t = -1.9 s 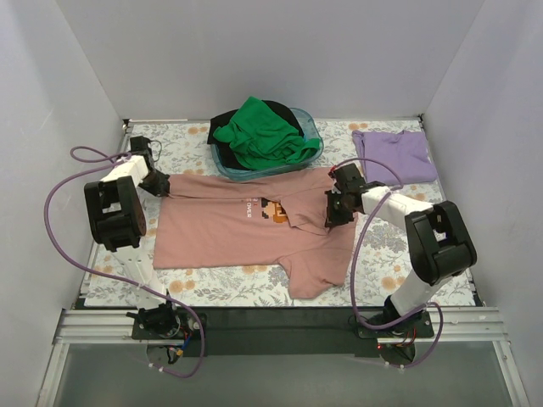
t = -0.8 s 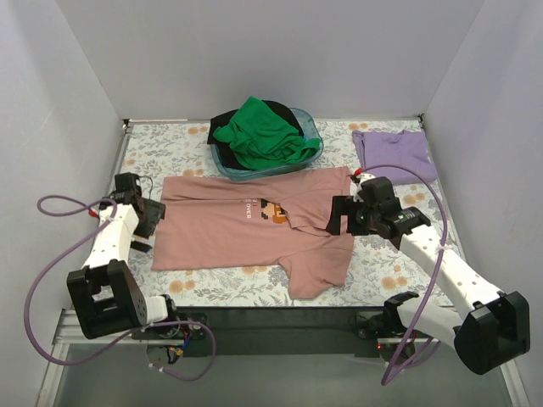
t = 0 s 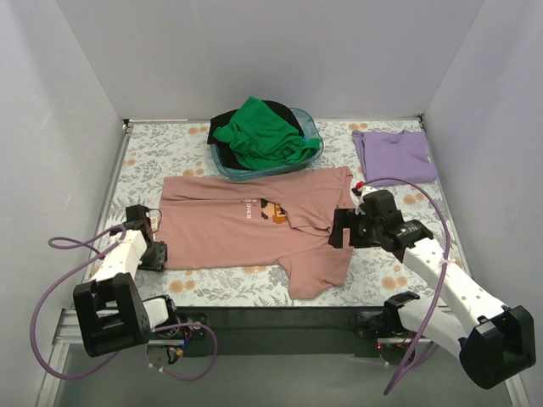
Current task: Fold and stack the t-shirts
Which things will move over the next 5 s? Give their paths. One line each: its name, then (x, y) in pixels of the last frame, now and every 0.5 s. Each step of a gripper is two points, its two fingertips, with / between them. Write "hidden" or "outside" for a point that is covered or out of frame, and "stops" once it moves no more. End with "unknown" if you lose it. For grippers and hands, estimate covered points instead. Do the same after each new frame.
pink t-shirt: (260, 226) (260, 225) (260, 225) (260, 222) (258, 211) (256, 207) stops
robot's left gripper: (163, 269)/(164, 261) (161, 259)/(162, 258) (161, 257)/(161, 256) (157, 253)/(158, 252) (158, 235)/(158, 234) (162, 219)/(163, 217) (155, 212)/(166, 187) (159, 224)/(172, 198) stops
robot's right gripper: (329, 241)/(354, 240) (310, 294)/(330, 281) (322, 288)/(323, 287) (327, 283)/(327, 283) (326, 232)/(326, 232) (322, 202)/(322, 202) (315, 181)/(330, 180) (295, 205)/(317, 201) (285, 207)/(306, 203) (264, 191)/(285, 186) (273, 193)/(296, 187)

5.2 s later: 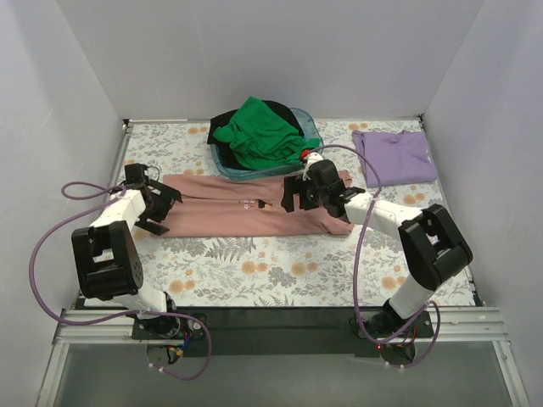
pink t-shirt: (256, 206) (256, 205) (256, 204) (256, 203) (256, 203) (256, 203) (257, 204) (269, 212) (275, 219) stops
robot's left gripper: (168, 228)/(181, 202) (174, 229)/(186, 204) (174, 229)/(187, 204) (173, 229)/(187, 204) (173, 229)/(187, 204) (173, 232)/(187, 207) (176, 222)/(190, 198) (204, 244)/(221, 221) (200, 273)/(218, 248) (165, 247)/(178, 219) (174, 243)/(183, 220)
robot's right gripper: (283, 202)/(306, 197) (296, 197)/(320, 195) (305, 163)/(329, 160) (297, 191)/(318, 188) (296, 182)/(318, 180) (297, 177)/(319, 173) (285, 219)/(307, 215) (295, 214)/(318, 212) (307, 209)/(331, 204) (242, 250)/(263, 229) (197, 292)/(211, 269)

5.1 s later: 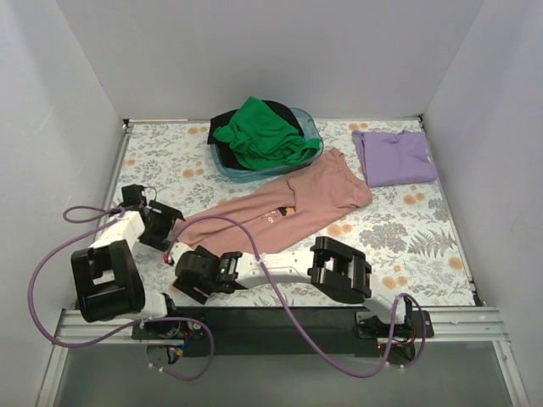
pink t-shirt: (275, 219) (278, 219) (288, 225) (294, 234) (296, 231) (301, 229) stops
robot's left gripper: (175, 242)/(184, 221) (185, 237)/(186, 235) (207, 265)/(208, 263) (207, 272)/(208, 271) (215, 253)/(216, 251) (254, 218)/(255, 217) (269, 207)/(270, 206) (261, 212)/(283, 193) (229, 235)/(251, 215) (225, 245)/(248, 225) (236, 248)/(250, 235)
robot's right gripper: (198, 292)/(211, 270) (205, 282)/(205, 282) (258, 311)/(258, 311) (245, 340)/(245, 340) (265, 306)/(265, 305) (295, 269)/(295, 269) (313, 247)/(313, 247) (311, 246)/(333, 243) (290, 250)/(314, 241) (302, 251)/(328, 246) (270, 290)/(291, 271)

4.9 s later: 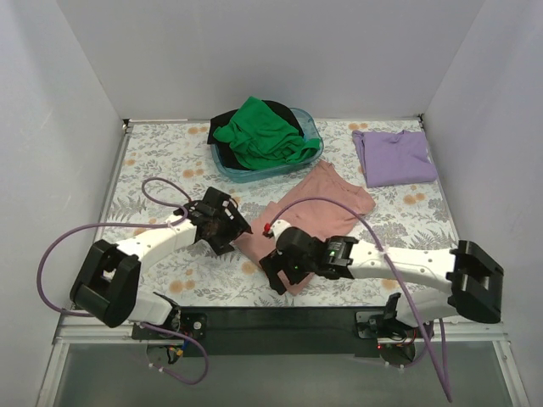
pink t-shirt: (303, 227) (294, 237) (285, 247) (282, 251) (294, 240) (304, 234) (307, 232) (306, 231) (307, 229) (315, 218) (342, 191)
robot's left gripper: (234, 248)/(251, 233) (247, 243)/(249, 241) (219, 261)/(220, 260) (219, 245)/(220, 243) (267, 200)/(268, 198) (296, 192)/(300, 190) (292, 201)/(317, 187) (232, 231)/(257, 213) (222, 246)/(246, 226) (217, 243)/(242, 223) (205, 239)/(231, 218)
robot's right gripper: (271, 285)/(292, 266) (284, 291)/(293, 284) (268, 311)/(269, 311) (258, 306)/(259, 305) (314, 253)/(314, 253) (342, 239)/(342, 239) (335, 238)/(362, 240) (314, 271)/(338, 275) (318, 251)/(334, 260) (346, 235)/(347, 235) (367, 175)/(368, 174)

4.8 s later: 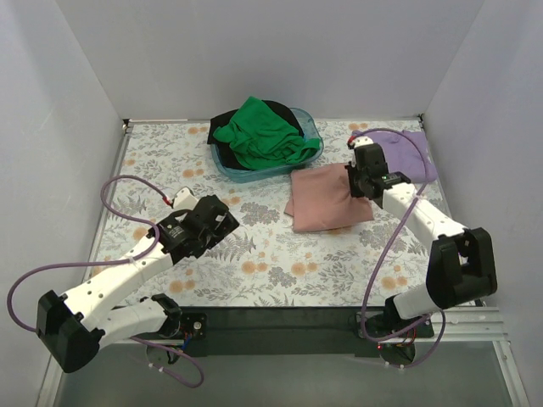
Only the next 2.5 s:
pink t-shirt: (328, 198) (359, 174) (378, 154) (385, 151) (395, 153) (395, 153)
robot's left gripper: (208, 242)/(233, 222) (197, 239)/(222, 218) (192, 238)/(218, 217) (191, 238)/(217, 217) (192, 238)/(218, 217) (195, 234)/(219, 212)
robot's right gripper: (357, 188)/(358, 188) (390, 150)/(391, 149) (404, 126)/(405, 126) (418, 129)/(419, 128) (408, 137)/(437, 134) (357, 209)/(386, 211)

